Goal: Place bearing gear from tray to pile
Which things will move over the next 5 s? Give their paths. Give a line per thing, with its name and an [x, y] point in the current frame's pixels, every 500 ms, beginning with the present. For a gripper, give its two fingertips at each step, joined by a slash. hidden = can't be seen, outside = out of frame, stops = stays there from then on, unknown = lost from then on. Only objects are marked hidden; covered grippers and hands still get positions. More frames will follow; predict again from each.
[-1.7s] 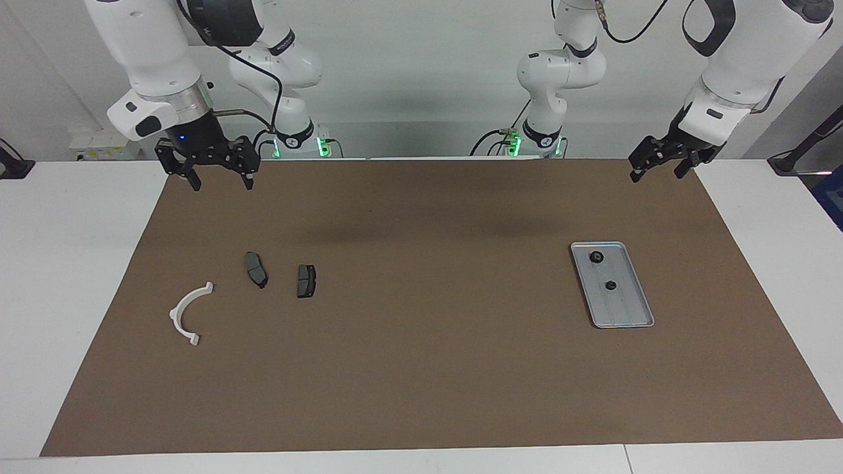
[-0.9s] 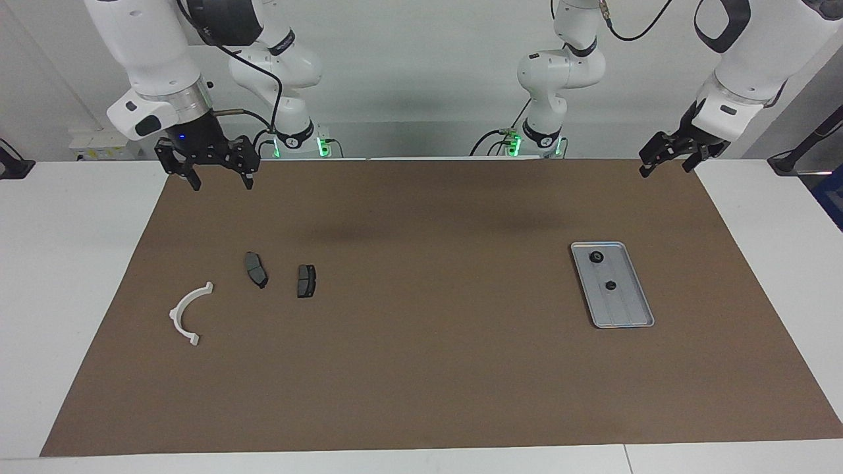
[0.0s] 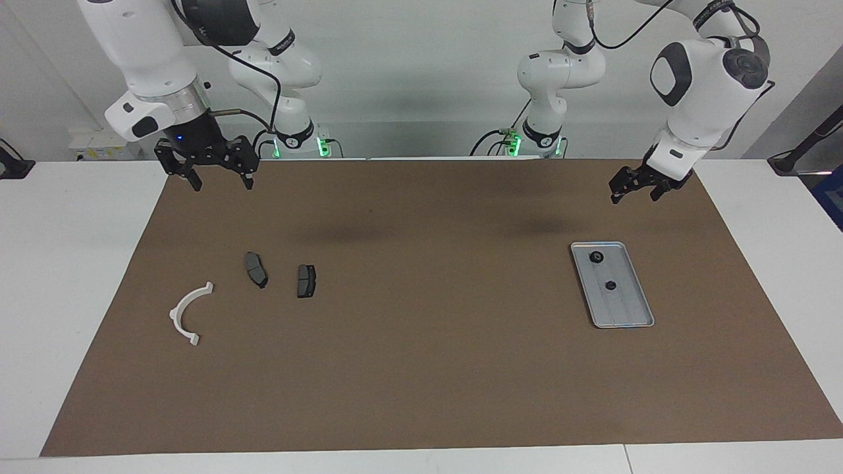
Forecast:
robot's left gripper: [609, 208]/[645, 206] [600, 225]/[634, 224] [595, 235]/[628, 233] [588, 248]/[621, 246] [586, 251]/[618, 250] [585, 252]/[618, 251] [585, 253]/[617, 252] [583, 255]/[615, 254] [586, 257]/[607, 256] [592, 256]/[604, 255] [610, 250]/[623, 248]
robot's right gripper: [201, 188]/[248, 186] [200, 187]/[247, 185] [202, 188]/[249, 186] [205, 187]/[251, 185] [212, 189]/[257, 188] [215, 190]/[259, 189] [220, 196]/[264, 195] [220, 205]/[265, 197] [218, 206]/[262, 198] [211, 205]/[254, 201] [220, 205]/[262, 205]

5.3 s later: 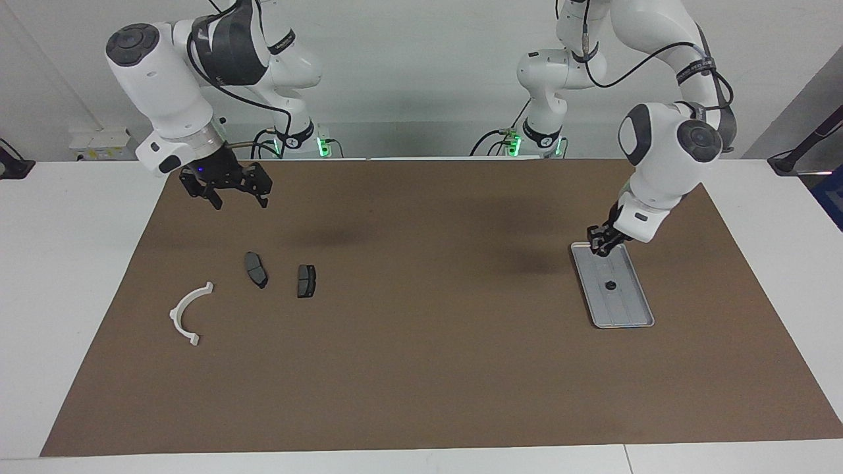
larger black bearing gear: [599, 252] [479, 248] [434, 256] [418, 261] [427, 274] [430, 281] stops
robot's left gripper: [574, 251]/[586, 248] [473, 248]/[486, 245] [413, 259]/[426, 256] [418, 271]/[431, 268] [422, 279]/[434, 275] [423, 281]/[435, 278] [419, 286]/[451, 276] [505, 276]/[540, 262] [644, 247]/[682, 239] [633, 258]/[667, 252] [614, 267]/[648, 262]
robot's right gripper: [221, 207]/[264, 204] [223, 207]/[266, 204] [222, 208]/[266, 203] [226, 209]/[269, 204] [255, 222]/[296, 220] [271, 247]/[310, 246] [270, 248]/[309, 247] [271, 250]/[310, 249] [306, 250]/[343, 253] [343, 252]/[378, 259] [371, 260]/[406, 269]

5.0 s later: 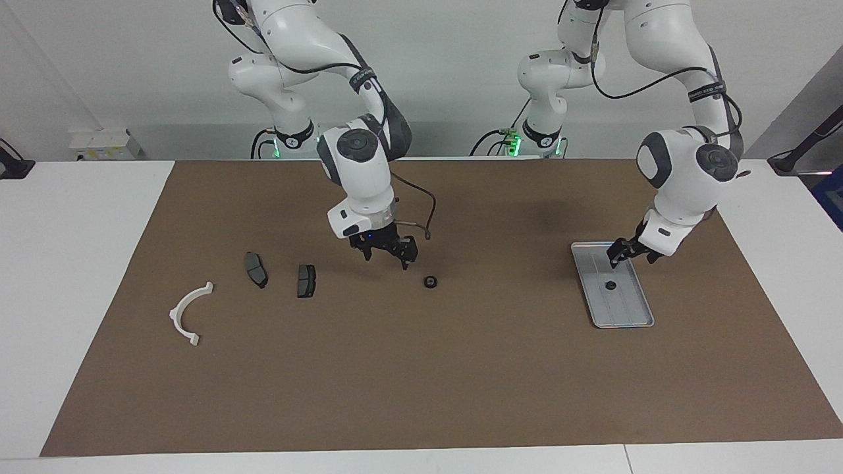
larger black bearing gear: [431, 282] [431, 282] [431, 282] [431, 282] [431, 282] [431, 282] [430, 282] [382, 276] [314, 273] [246, 283] [216, 301]
smaller black bearing gear: [611, 284] [611, 284] [611, 284] [611, 284] [611, 284] [611, 284] [611, 284] [611, 284] [616, 281] [529, 270] [452, 262]
robot's left gripper: [616, 266]/[650, 260] [599, 283]/[632, 278] [598, 284]/[630, 278] [596, 282]/[628, 276] [598, 282]/[627, 277] [601, 283]/[622, 279] [603, 284]/[620, 281] [606, 284]/[614, 282] [613, 280]/[621, 278] [531, 271]/[539, 268] [441, 263]/[449, 259]
robot's right gripper: [369, 259]/[404, 268] [397, 271]/[431, 282] [411, 277]/[445, 290] [412, 278]/[444, 290] [413, 277]/[445, 289] [423, 281]/[436, 286] [422, 282]/[434, 287] [387, 279]/[400, 283] [311, 272]/[327, 273] [238, 284]/[255, 282] [209, 305]/[225, 301]

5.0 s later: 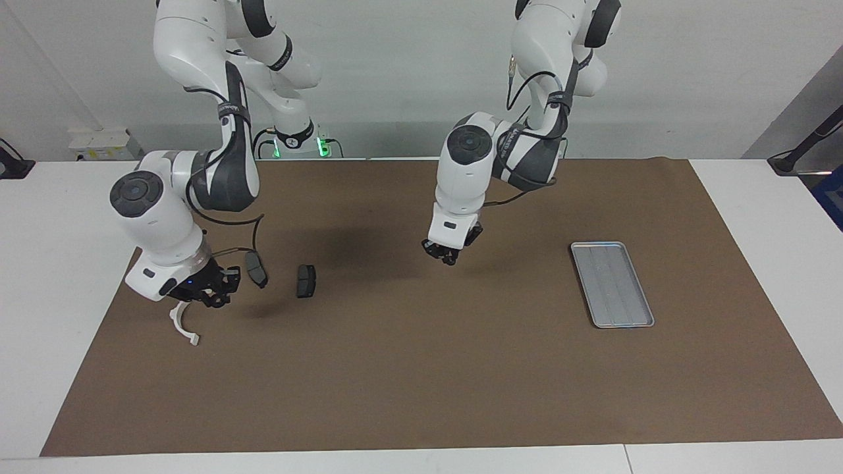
larger black bearing gear: [215, 302] [224, 314] [229, 325] stops
smaller black bearing gear: [449, 262] [436, 275] [430, 286] [429, 293] stops
robot's left gripper: [439, 263]/[447, 260] [426, 277]/[435, 273] [426, 285]/[434, 281] [424, 295]/[432, 291] [424, 295]/[432, 292] [416, 296]/[446, 282] [472, 292]/[503, 276] [619, 247]/[652, 232] [700, 207]/[729, 196] [705, 204]/[733, 194] [694, 194]/[722, 185]
robot's right gripper: [209, 305]/[226, 302] [220, 316]/[235, 313] [224, 330]/[239, 326] [225, 331]/[240, 327] [225, 331]/[240, 327] [224, 331]/[241, 327] [218, 331]/[251, 323] [246, 299]/[283, 294] [307, 256]/[348, 258] [370, 240]/[409, 246] [402, 254]/[438, 263]

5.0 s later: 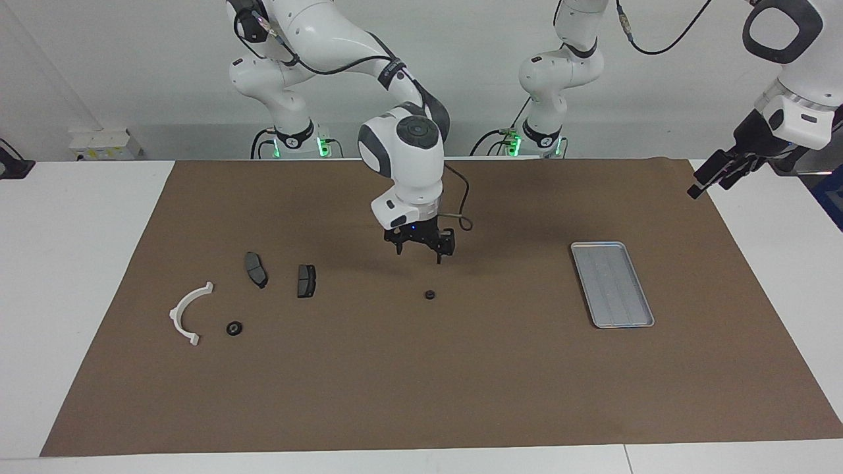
smaller black bearing gear: [429, 295] [429, 295] [429, 295] [429, 295] [429, 295] [427, 295] [414, 295] [332, 287] [259, 310] [263, 322] [270, 330]
robot's left gripper: [696, 194]/[725, 185] [654, 194]/[689, 188] [628, 193]/[668, 189] [628, 193]/[668, 188] [630, 190]/[669, 186] [629, 190]/[669, 186] [629, 189]/[669, 185] [629, 189]/[669, 185] [635, 189]/[675, 184] stops
robot's right gripper: [401, 252]/[437, 261] [407, 275]/[441, 286] [406, 284]/[440, 295] [411, 292]/[445, 302] [413, 292]/[441, 301] [425, 297]/[433, 300] [407, 296]/[416, 299] [324, 287]/[334, 288] [255, 312]/[266, 310] [257, 325]/[267, 323] [266, 336]/[276, 334]

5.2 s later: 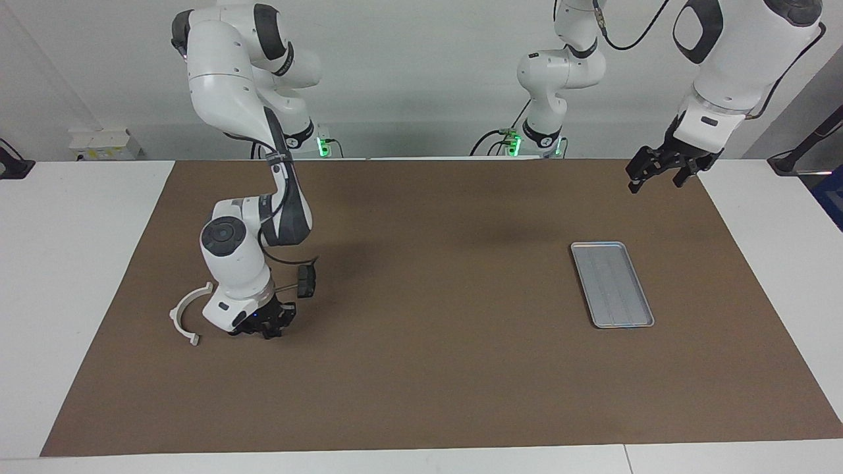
robot's right gripper: [267, 336]/[277, 334] [263, 337]/[282, 333] [246, 329]/[287, 322] [242, 325]/[284, 317] [238, 323]/[281, 315] [222, 270]/[268, 264] [213, 183]/[262, 178] [214, 159]/[262, 155] [216, 171]/[262, 166] [216, 178]/[262, 174] [215, 184]/[261, 180]

